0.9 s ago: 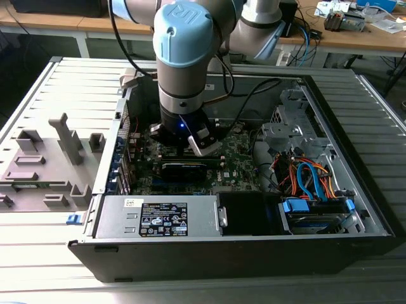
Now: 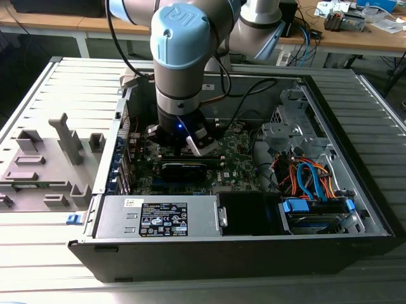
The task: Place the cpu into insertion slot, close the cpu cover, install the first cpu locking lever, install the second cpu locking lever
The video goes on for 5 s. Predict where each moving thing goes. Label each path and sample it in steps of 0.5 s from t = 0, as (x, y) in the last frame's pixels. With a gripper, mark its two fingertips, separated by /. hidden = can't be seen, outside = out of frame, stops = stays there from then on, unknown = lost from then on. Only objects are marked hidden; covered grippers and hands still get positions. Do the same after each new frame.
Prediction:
gripper: (178, 152)/(178, 152) (177, 151)/(177, 151) (176, 150)/(176, 150) (176, 150)/(176, 150) (176, 151)/(176, 151) (176, 151)/(176, 151) (176, 147)/(176, 147) (179, 152)/(179, 152) (184, 151)/(184, 152) (188, 147)/(187, 147) (191, 143)/(190, 143)

